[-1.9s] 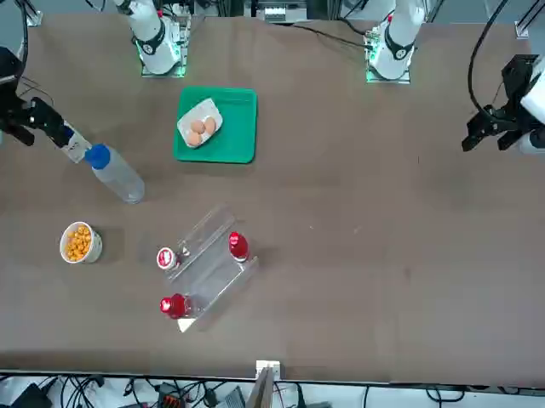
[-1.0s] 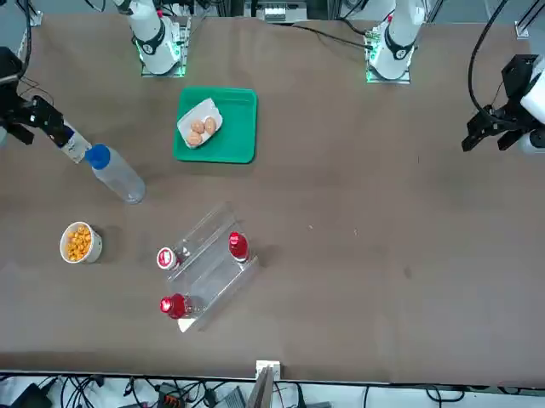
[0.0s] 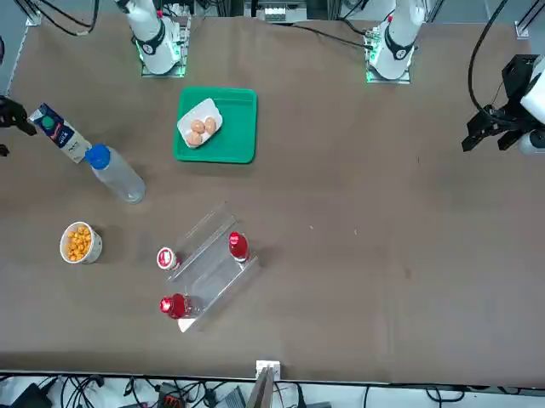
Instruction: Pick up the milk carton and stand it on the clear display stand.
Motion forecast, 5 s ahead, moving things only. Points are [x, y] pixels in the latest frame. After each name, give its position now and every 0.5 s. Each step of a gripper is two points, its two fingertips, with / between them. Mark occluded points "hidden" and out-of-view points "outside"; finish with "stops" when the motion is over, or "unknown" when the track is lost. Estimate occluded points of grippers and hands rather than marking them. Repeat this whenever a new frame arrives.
left gripper: [34, 133]/[7, 154] [42, 127]/[19, 150] [45, 113]/[29, 141] [48, 111]/[31, 140] [52, 111]/[37, 138] [54, 112]/[39, 138] [57, 113]/[40, 136] [58, 113]/[42, 135] [57, 114]/[42, 134] [56, 116]/[42, 134] [54, 118]/[41, 134]

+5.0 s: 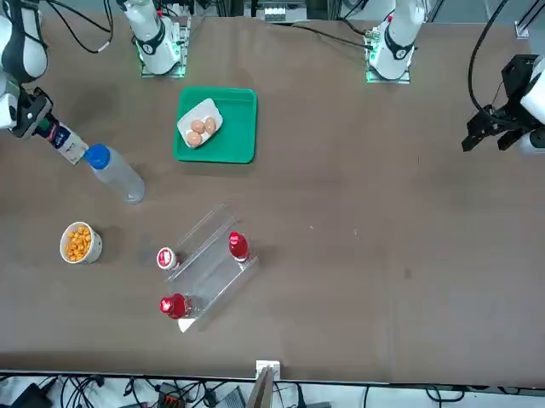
milk carton: [59, 136] [40, 141] [21, 146] [19, 154] [38, 167] [67, 179] [96, 192] [124, 203] [153, 217] [173, 228] [185, 237]
left gripper: [54, 118]/[41, 134] outside outside outside [34, 143]/[7, 163] [65, 156]/[37, 175] [96, 171]/[70, 188] [125, 184]/[102, 202] [154, 196]/[134, 217] [173, 207]/[155, 228] [184, 215]/[167, 237]

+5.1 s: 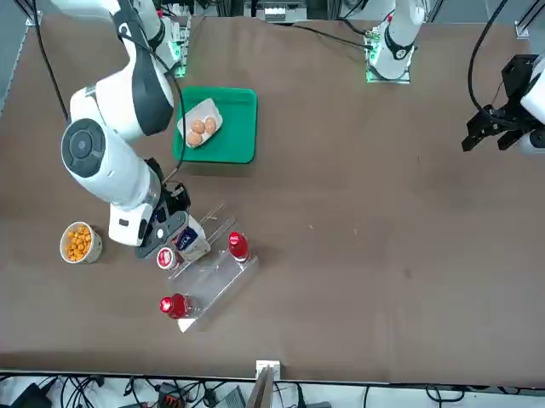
milk carton: [188, 239] [192, 247] [195, 252] [196, 255] [196, 256] [196, 257] [195, 258] [194, 257] stops
left gripper: [187, 218]/[169, 239] [192, 226]/[174, 247] [195, 231]/[177, 252] [197, 234]/[179, 255] [198, 235]/[180, 256] [201, 237]/[181, 261] [203, 239]/[180, 267] [203, 241]/[175, 272] [190, 238]/[159, 272] [147, 222]/[112, 244] [113, 203]/[75, 218]

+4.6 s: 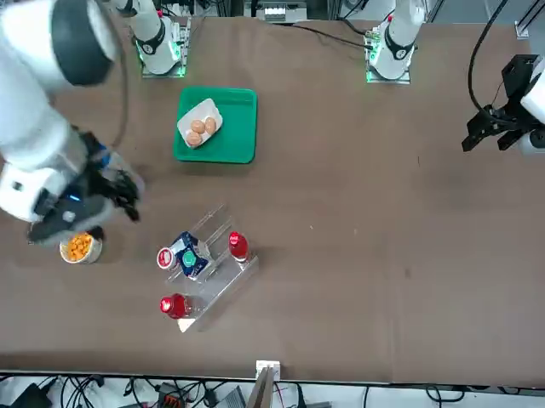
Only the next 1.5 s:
left gripper: [136, 218]/[100, 237] [105, 198]/[67, 212] [73, 178]/[33, 186] [49, 162]/[8, 167]

